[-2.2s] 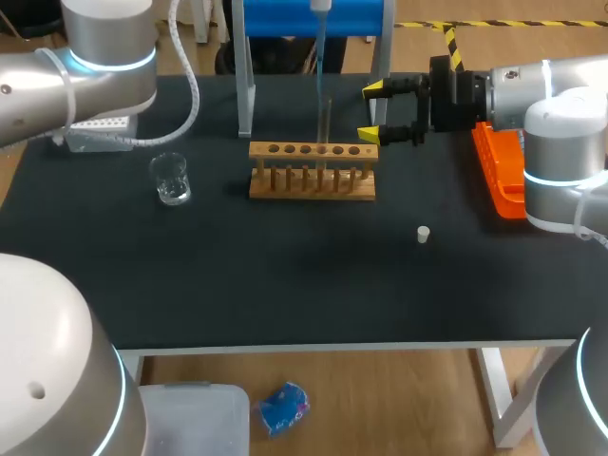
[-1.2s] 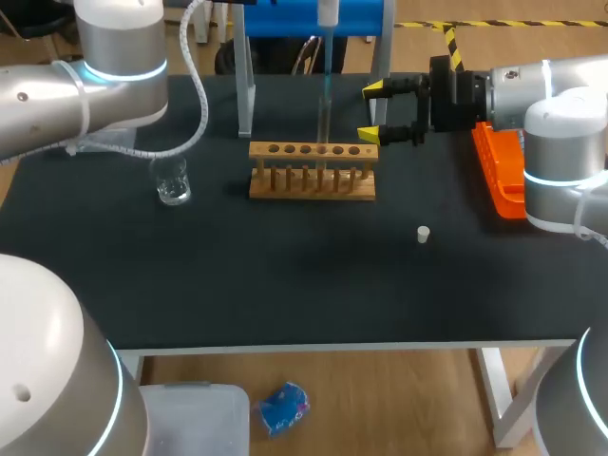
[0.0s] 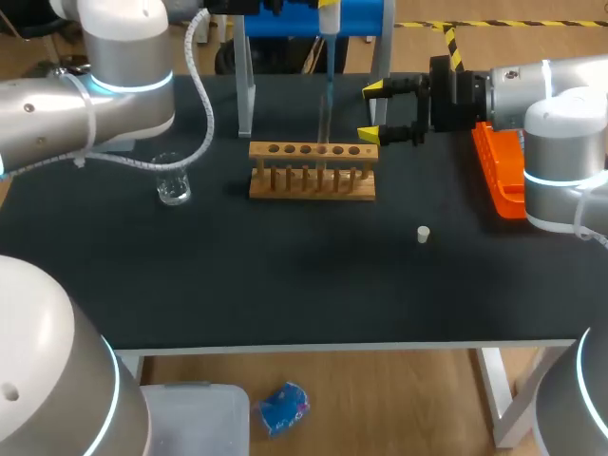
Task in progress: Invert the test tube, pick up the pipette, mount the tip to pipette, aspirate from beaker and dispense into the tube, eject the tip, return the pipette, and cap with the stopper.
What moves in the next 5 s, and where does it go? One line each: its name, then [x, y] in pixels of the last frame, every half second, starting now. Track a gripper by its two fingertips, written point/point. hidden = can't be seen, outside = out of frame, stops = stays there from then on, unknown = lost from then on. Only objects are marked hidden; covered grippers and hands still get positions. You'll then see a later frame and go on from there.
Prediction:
white and blue pipette with blue tip: [330, 13] [328, 17] [326, 21] [325, 25] [322, 28] stops
robot's left gripper: outside outside outside/[338, 4] [332, 2]/[335, 9] [329, 6]/[333, 13] stops
robot's right gripper: [355, 132]/[359, 96] [355, 132]/[359, 96] [355, 132]/[359, 96] [355, 132]/[359, 96] [355, 132]/[359, 96] [355, 132]/[359, 96] [355, 132]/[359, 96] [355, 132]/[359, 96] [374, 92]/[379, 54] [381, 19]/outside outside

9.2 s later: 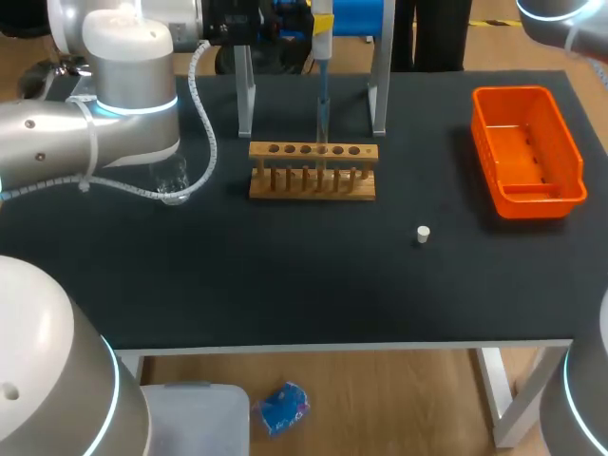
robot's right gripper: outside outside outside outside outside outside [413, 54]/[419, 28] [385, 121]/[393, 92] [363, 121]/[372, 93] [356, 122]/[365, 94] [356, 122]/[365, 94]

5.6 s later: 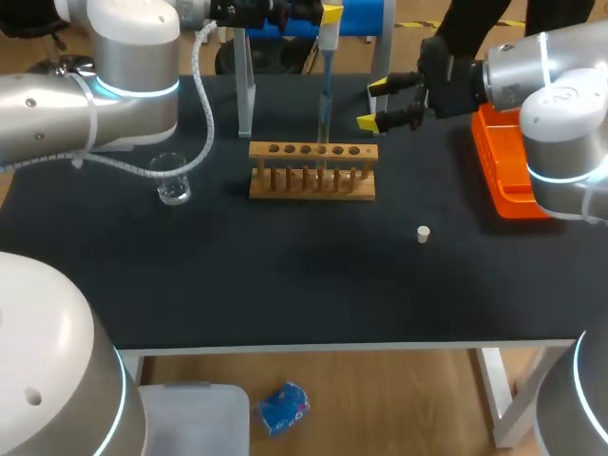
white and blue pipette with blue tip: [330, 24] [330, 21] [330, 18] [331, 15] [331, 12] [331, 9] [331, 5] [329, 5] [323, 22] [317, 38] [313, 57]
robot's left gripper: [338, 2]/[342, 9] outside/[343, 2] outside/[343, 1] outside outside outside outside outside outside outside/[315, 10] [323, 27]/[325, 38]
robot's right gripper: [356, 122]/[365, 93] [356, 122]/[365, 93] [356, 122]/[365, 93] [356, 122]/[365, 94] [356, 122]/[365, 94] [356, 122]/[365, 94] [356, 122]/[365, 94] [356, 122]/[365, 94] [356, 122]/[365, 94] [361, 129]/[363, 99] [389, 150]/[387, 117]

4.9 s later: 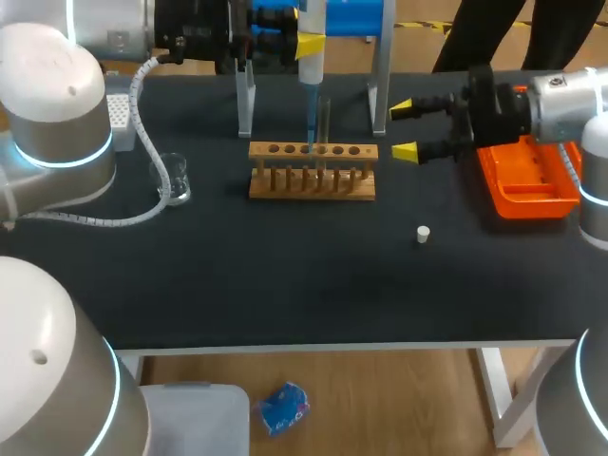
white and blue pipette with blue tip: [312, 51] [317, 81] [326, 111] [334, 120] [335, 119] [335, 119] [335, 119] [335, 118] [336, 118] [343, 117] [379, 111]
robot's left gripper: [323, 27]/[325, 38] [327, 36]/[328, 48] [338, 94]/[338, 107] [349, 99]/[348, 111] [349, 98]/[348, 111] [349, 98]/[348, 111] [349, 98]/[348, 111] [349, 98]/[348, 111] [349, 98]/[348, 110] [349, 98]/[349, 111] [350, 82]/[348, 128]
robot's right gripper: [389, 150]/[386, 116] [389, 156]/[385, 122] [407, 198]/[399, 157] [395, 188]/[389, 148] [367, 172]/[361, 131] [342, 161]/[337, 119] [318, 153]/[314, 114] [309, 138]/[309, 115] [310, 136]/[311, 125] [312, 138]/[313, 126] [329, 134]/[328, 122]

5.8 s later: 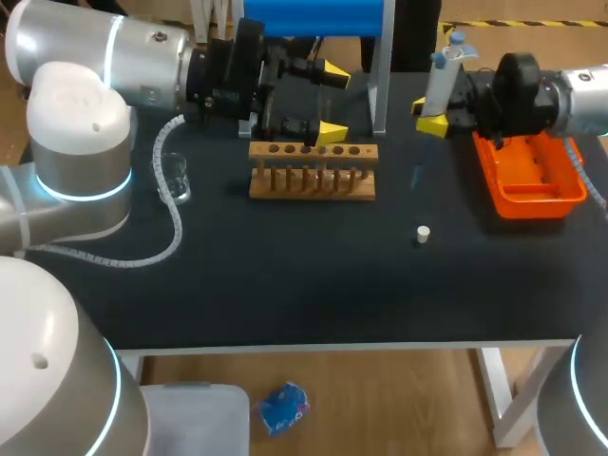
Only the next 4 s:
white and blue pipette with blue tip: [435, 103] [453, 99] [502, 91] [554, 89] [581, 102] [585, 106] stops
robot's left gripper: [350, 82]/[348, 128] [350, 82]/[348, 128] [350, 82]/[348, 128] [350, 82]/[348, 128] [389, 57]/[387, 103] [468, 46]/[465, 85] [505, 50]/[501, 88] [505, 50]/[501, 88] [508, 46]/[505, 84]
robot's right gripper: [414, 122]/[410, 111] [418, 120]/[413, 109] [485, 104]/[481, 94] [539, 99]/[536, 88] [564, 109]/[561, 98] [564, 115]/[562, 105] [562, 116]/[560, 106] [560, 118]/[558, 108] [566, 119]/[563, 109]

